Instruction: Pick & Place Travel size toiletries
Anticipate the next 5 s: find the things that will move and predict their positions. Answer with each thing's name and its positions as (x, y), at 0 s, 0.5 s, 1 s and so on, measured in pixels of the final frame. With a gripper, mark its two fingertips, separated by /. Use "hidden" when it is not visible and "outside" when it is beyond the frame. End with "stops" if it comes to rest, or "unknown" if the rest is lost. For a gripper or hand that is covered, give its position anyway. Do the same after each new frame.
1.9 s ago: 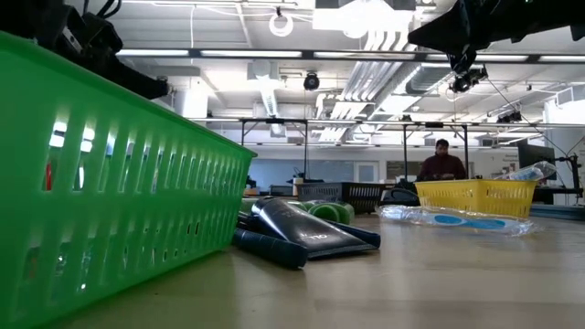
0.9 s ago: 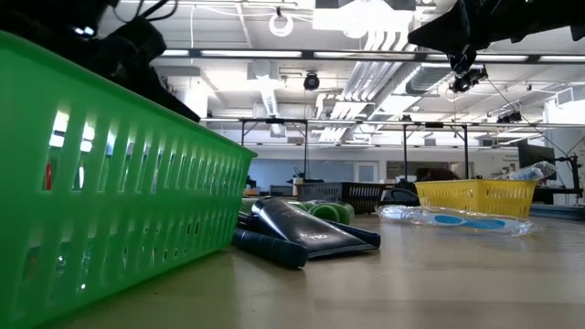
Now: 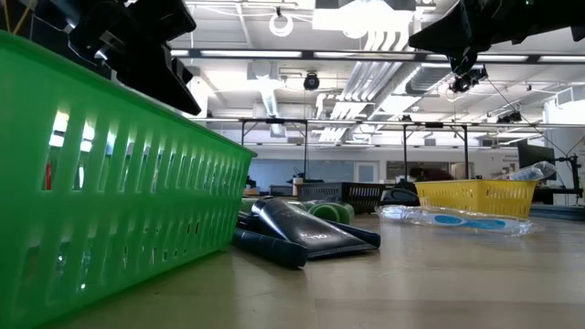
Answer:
robot's left gripper: (199, 112)/(199, 111) (204, 117)/(201, 116) (210, 118)/(199, 114) (219, 116)/(207, 113) (252, 132)/(245, 125) (276, 153)/(267, 153) (270, 195)/(257, 198) (259, 206)/(246, 211) (249, 209)/(236, 216) (250, 209)/(240, 215) (248, 210)/(242, 214)

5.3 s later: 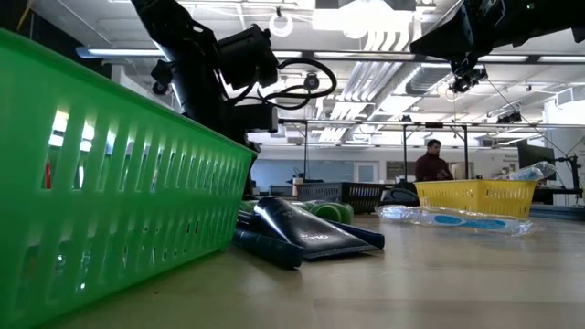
dark toiletry tube: hidden hidden (277, 187) (232, 128) (127, 78) hidden hidden hidden hidden hidden hidden
robot's left gripper: (248, 210)/(242, 214) (250, 209)/(244, 213) (254, 184)/(249, 187) (201, 129)/(193, 124) (105, 87)/(85, 72) outside outside outside outside outside outside

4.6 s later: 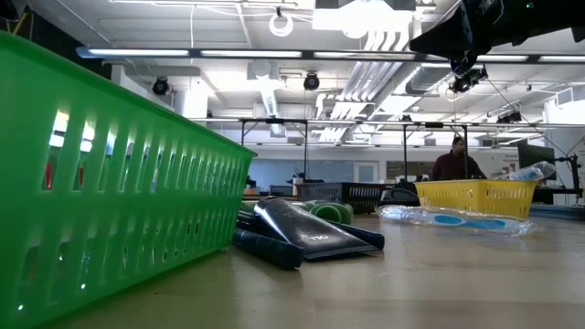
robot's left gripper: outside outside (26, 91)/(12, 77) (138, 23)/(141, 12) (163, 71)/(172, 63) (202, 106)/(208, 105) (237, 115)/(242, 114) (269, 108)/(271, 104) (239, 132)/(238, 129) (232, 136)/(231, 131) (208, 162)/(210, 160)

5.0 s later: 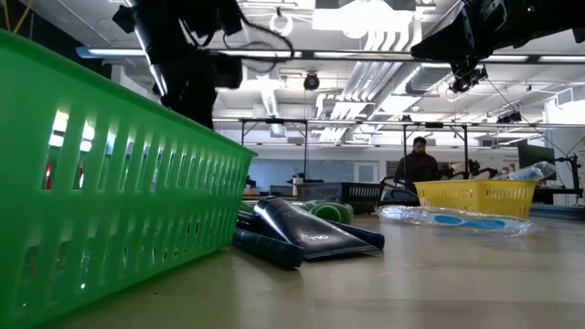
robot's left gripper: (210, 159)/(213, 156) (215, 165)/(219, 165) (216, 168)/(221, 168) (192, 181)/(203, 185) (166, 188)/(177, 190) (149, 193)/(161, 193) (124, 212)/(136, 214) (126, 211)/(133, 214) (128, 206)/(127, 209) (145, 200)/(133, 203) (147, 192)/(132, 201)

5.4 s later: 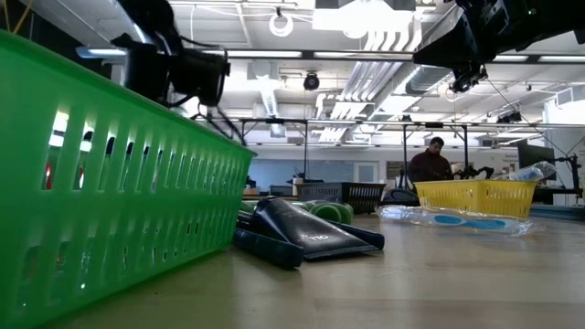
robot's left gripper: (140, 185)/(123, 191) (194, 156)/(178, 153) (183, 181)/(161, 181) (179, 194)/(156, 195) (181, 204)/(157, 208) (170, 213)/(147, 218) (167, 215)/(147, 218) (163, 215)/(149, 218) (172, 208)/(161, 211) (183, 182)/(173, 183) (210, 127)/(206, 122)
robot's right gripper: (413, 60)/(413, 60) (417, 71)/(417, 71) (417, 71)/(417, 71) (417, 70)/(417, 70) (416, 69)/(416, 69) (416, 68)/(416, 68) (415, 65)/(415, 65) (415, 65)/(415, 65) (415, 65)/(415, 65) (425, 45)/(424, 45) (435, 24)/(435, 24)

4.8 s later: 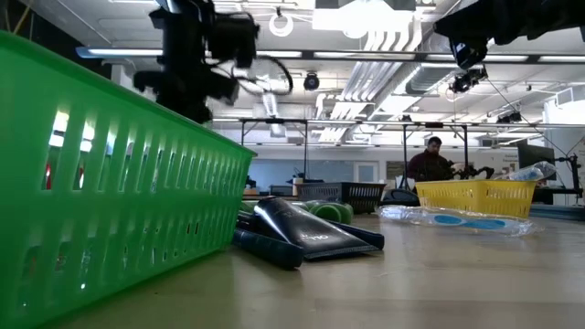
dark toiletry tube: hidden (240, 76) (257, 82) (263, 72) (268, 71) (273, 70) (275, 69) stops
small green bottle: hidden (240, 76) (257, 82) (263, 72) (268, 71) (273, 70) (275, 69) stops
robot's left gripper: (183, 156)/(175, 153) (237, 93)/(236, 87) (259, 99)/(261, 90) (264, 89)/(267, 82) (273, 86)/(275, 77) (277, 89)/(280, 82) (279, 86)/(280, 77) stops
robot's right gripper: (434, 27)/(434, 27) (435, 24)/(435, 24) (410, 22)/(410, 22) (364, 35)/(364, 36) (338, 47)/(338, 48) (309, 46)/(312, 59) (272, 50)/(280, 74) (263, 46)/(270, 65) (265, 50)/(269, 62) stops

